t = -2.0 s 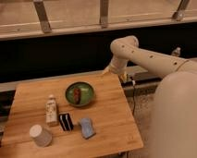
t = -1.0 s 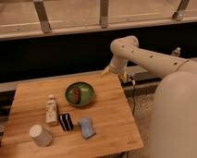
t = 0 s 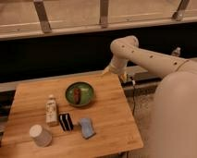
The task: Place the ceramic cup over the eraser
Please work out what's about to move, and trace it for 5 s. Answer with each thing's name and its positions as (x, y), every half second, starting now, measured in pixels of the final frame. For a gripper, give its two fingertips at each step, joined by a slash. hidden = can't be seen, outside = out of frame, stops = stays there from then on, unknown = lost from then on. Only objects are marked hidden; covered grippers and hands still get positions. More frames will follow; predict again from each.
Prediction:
robot's right gripper: (103, 77)/(123, 81) (100, 79)/(120, 81) (85, 90)/(106, 87) (82, 93)/(104, 88) (72, 97)/(93, 88) (49, 112)/(71, 95) (45, 116)/(67, 97) (38, 119)/(58, 99) (25, 127)/(44, 104) (28, 133)/(46, 110) (26, 135)/(43, 112)

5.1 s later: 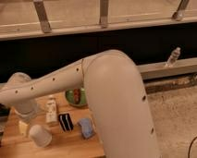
white ceramic cup: (41, 136) (41, 136) (41, 136) (41, 136) (41, 136) (41, 136) (41, 136) (39, 134) (36, 129) (37, 108) (39, 98)
robot's right gripper: (26, 136)/(43, 113) (26, 140)/(44, 118) (27, 143)/(45, 121) (28, 145)/(45, 123) (30, 146)/(49, 125) (28, 146)/(46, 125) (30, 144)/(44, 128) (35, 138)/(39, 134) (32, 128)/(33, 126) (26, 109)/(27, 108) (35, 94)/(36, 92)

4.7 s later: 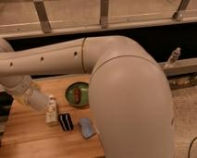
white ceramic cup: (37, 100) (40, 96) (45, 96) (54, 101) (63, 106) (65, 109) (65, 112) (64, 114) (64, 115) (65, 116) (66, 119)
robot's right gripper: (31, 99)/(32, 97) (35, 94)/(36, 92) (39, 92)/(40, 90) (50, 94)/(51, 93) (63, 99)/(64, 98) (66, 103)/(67, 102) (63, 105)/(64, 104) (63, 108)/(64, 107) (63, 109)/(64, 108) (59, 114)/(69, 104) (54, 117)/(72, 100)

